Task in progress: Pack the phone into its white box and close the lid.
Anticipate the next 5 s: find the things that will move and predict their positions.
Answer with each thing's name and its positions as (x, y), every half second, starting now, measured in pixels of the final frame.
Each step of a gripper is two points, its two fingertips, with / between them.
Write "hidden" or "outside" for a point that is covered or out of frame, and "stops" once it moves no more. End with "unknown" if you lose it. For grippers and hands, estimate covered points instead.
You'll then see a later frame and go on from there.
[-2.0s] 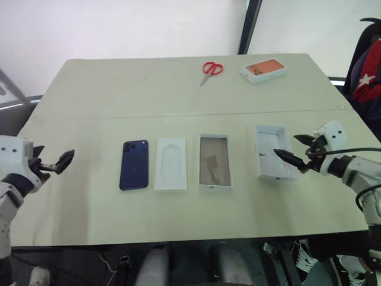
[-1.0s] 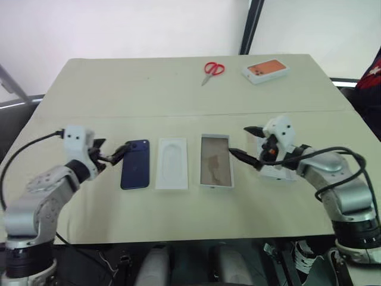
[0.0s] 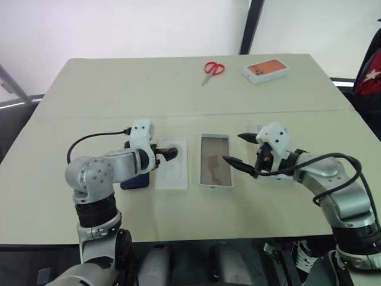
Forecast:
white insert tray: (171, 163) (171, 163) (179, 165) (169, 148) (202, 145) (212, 157) (217, 162) stops
left gripper: (177, 151)/(158, 150) (178, 157)/(162, 164) (174, 167)/(170, 168) (160, 148)/(157, 150) (192, 143)/(189, 145) (204, 154)/(201, 156) (211, 156)/(204, 156) (205, 146)/(188, 143) (172, 149)/(153, 139) (169, 189)/(156, 166) (167, 186)/(154, 163)
right gripper: (223, 157)/(238, 135) (218, 160)/(230, 136) (216, 159)/(229, 135) (215, 160)/(228, 135) (241, 165)/(254, 141) (244, 168)/(257, 144) (243, 167)/(255, 145) (236, 161)/(244, 146) (222, 151)/(223, 149) (217, 150)/(218, 148) (213, 164)/(214, 161)

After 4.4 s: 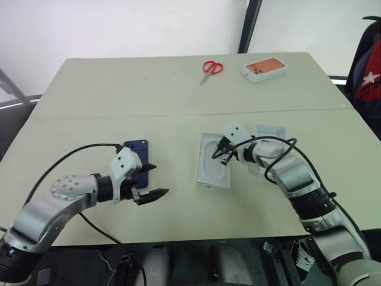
dark blue phone: (135, 164) (135, 164) (135, 164) (135, 164) (135, 164) (135, 164) (137, 163) (136, 161) (135, 161) (136, 159) (160, 149)
white box base: (215, 161) (215, 163) (214, 165) (214, 167) (214, 167) (214, 167) (214, 167) (214, 167) (214, 167) (214, 167) (219, 168)
left gripper: (169, 190)/(157, 166) (167, 186)/(154, 164) (166, 183)/(152, 162) (160, 177)/(146, 159) (147, 170)/(134, 162) (134, 162)/(122, 165) (141, 160)/(126, 166) (145, 160)/(135, 166) (143, 160)/(136, 165) (139, 160)/(135, 164) (160, 151)/(157, 154)
right gripper: (218, 148)/(219, 145) (214, 161)/(215, 159) (210, 174)/(211, 172) (203, 182)/(205, 179) (181, 176)/(182, 174) (159, 171)/(160, 168) (150, 169)/(151, 166) (148, 169)/(150, 166) (153, 164)/(154, 162) (162, 157)/(163, 155) (200, 154)/(201, 152)

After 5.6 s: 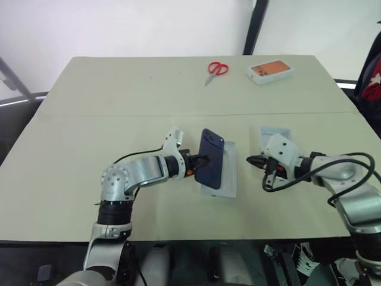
dark blue phone: (210, 159) (218, 164) (218, 166) (218, 167) (219, 167) (219, 167) (223, 168) (232, 169) stops
white box base: (219, 169) (219, 169) (219, 169) (219, 169) (219, 169) (219, 169) (223, 169) (232, 170) stops
white box lid with blue phone picture: (275, 153) (275, 153) (275, 153) (275, 153) (275, 153) (275, 153) (275, 153) (275, 153) (275, 153) (275, 153) (267, 137)
left gripper: (209, 160)/(206, 163) (220, 164)/(216, 167) (218, 161)/(215, 164) (216, 158)/(213, 160) (201, 154)/(199, 156) (185, 160)/(184, 158) (204, 172)/(203, 170) (215, 178)/(214, 176) (215, 176)/(214, 175) (201, 161)/(199, 160) (191, 160)/(190, 158)
right gripper: (246, 160)/(248, 158) (249, 166)/(250, 164) (247, 167)/(248, 165) (244, 168)/(245, 166) (242, 164)/(244, 163) (243, 162)/(244, 160) (244, 169)/(246, 167) (249, 173)/(251, 171) (249, 176)/(251, 173) (256, 153)/(271, 137) (252, 140)/(262, 131)

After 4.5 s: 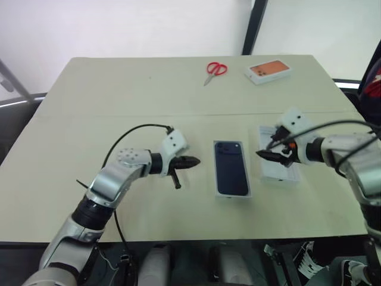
white box lid with blue phone picture: (275, 153) (267, 137) (260, 122) (218, 145) (199, 163) (208, 163) (213, 168) (217, 172) (219, 172) (224, 167) (230, 165)
left gripper: (201, 161)/(199, 160) (191, 160)/(190, 158) (181, 158)/(180, 157) (167, 153)/(166, 152) (173, 152)/(172, 151) (196, 162)/(195, 160) (190, 165)/(188, 164) (183, 168)/(182, 167) (197, 176)/(196, 175) (204, 168)/(202, 167) (210, 162)/(209, 160)
right gripper: (256, 153)/(271, 137) (252, 140)/(262, 131) (247, 128)/(253, 126) (213, 151)/(215, 151) (191, 160)/(194, 161) (202, 150)/(206, 153) (222, 150)/(225, 151) (242, 150)/(244, 149) (240, 158)/(241, 156) (241, 159)/(242, 157) (247, 162)/(248, 159)

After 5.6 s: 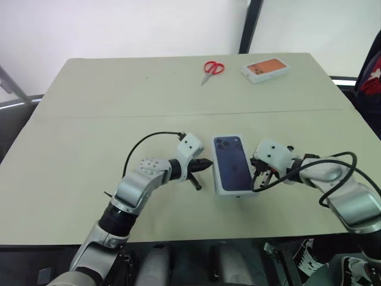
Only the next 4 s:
left gripper: (213, 163)/(212, 161) (212, 161)/(211, 160) (212, 161)/(211, 160) (212, 161)/(211, 160) (212, 161)/(211, 160) (212, 161)/(211, 160) (209, 156)/(208, 155) (204, 148)/(203, 146) (200, 140)/(198, 138)
right gripper: (250, 161)/(251, 159) (249, 161)/(250, 159) (249, 162)/(250, 159) (249, 163)/(250, 161) (250, 163)/(251, 161) (253, 161)/(254, 159) (253, 157)/(254, 155) (250, 152)/(251, 150) (247, 146)/(249, 145)

